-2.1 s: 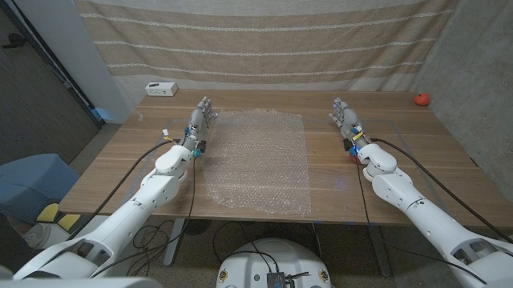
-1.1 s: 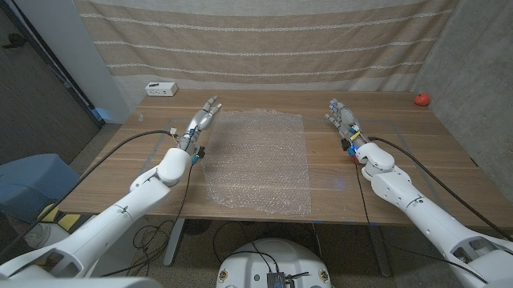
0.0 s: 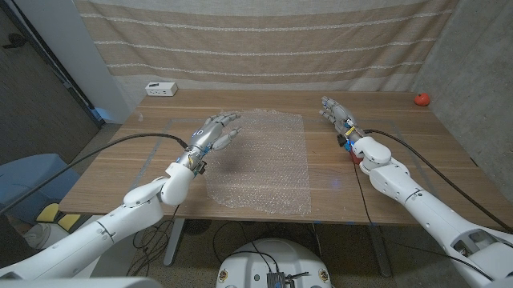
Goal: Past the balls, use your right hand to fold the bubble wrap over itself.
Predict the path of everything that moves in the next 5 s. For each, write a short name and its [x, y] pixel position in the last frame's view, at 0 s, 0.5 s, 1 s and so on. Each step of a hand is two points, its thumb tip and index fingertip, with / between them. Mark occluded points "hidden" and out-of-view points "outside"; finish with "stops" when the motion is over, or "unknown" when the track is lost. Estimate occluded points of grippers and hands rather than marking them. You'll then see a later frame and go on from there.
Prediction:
left robot hand: [240, 128]/[240, 115] [243, 143]/[245, 131] [242, 154]/[244, 145] [238, 161]/[239, 155] [236, 169]/[236, 163] [234, 176]/[232, 170] [230, 178]/[227, 174] [229, 178]/[226, 175] [231, 179]/[228, 176] stops
right robot hand: [320, 112]/[323, 98] [314, 108]/[316, 94] [311, 105]/[309, 92] [308, 105]/[305, 95] [306, 105]/[308, 95] [302, 105]/[309, 96] [297, 109]/[307, 98] [294, 115]/[304, 105] [292, 117]/[301, 109] [291, 119]/[299, 112] [294, 120]/[299, 114]

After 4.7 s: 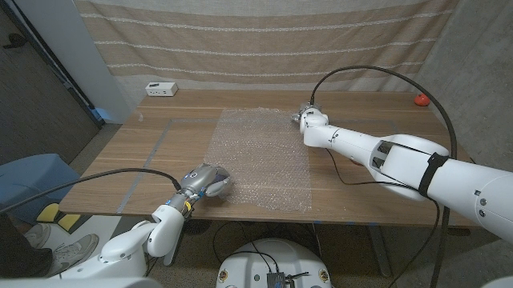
clear bubble wrap sheet: [260, 159] [261, 158] [261, 155] [262, 152] [262, 149] [263, 146] [263, 145] [263, 144] [263, 143] [263, 144] [263, 153]
left robot hand: [232, 178]/[229, 175] [232, 177]/[230, 173] [232, 175]/[231, 171] [234, 174]/[232, 170] [235, 173]/[233, 169] stops
right robot hand: [292, 119]/[299, 113] [296, 121]/[298, 114] [290, 114]/[293, 110] [285, 108]/[287, 102] [280, 102]/[281, 96] [277, 99]/[277, 94] [276, 97]/[274, 92] [276, 96]/[272, 92] [276, 96]/[271, 91] [277, 99]/[270, 95] [279, 119]/[272, 115]

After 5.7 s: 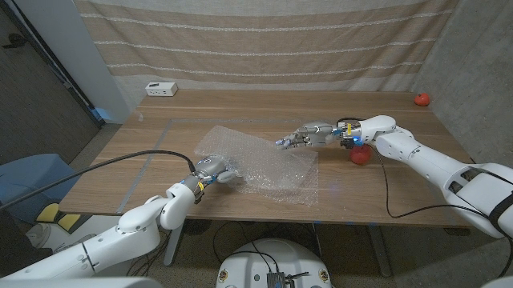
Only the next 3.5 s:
left robot hand: [240, 174]/[228, 164] [240, 169]/[229, 159] [238, 164]/[228, 156] [233, 157]/[224, 154] [227, 150]/[219, 153] [214, 141]/[211, 125] [206, 122]/[201, 105] [204, 111]/[200, 98]
right robot hand: [282, 147]/[276, 143] [285, 135]/[279, 131] [285, 126]/[279, 121] [280, 122]/[275, 117] [275, 118]/[270, 113] [274, 113]/[270, 107] [278, 96]/[273, 90] [285, 88]/[282, 81]

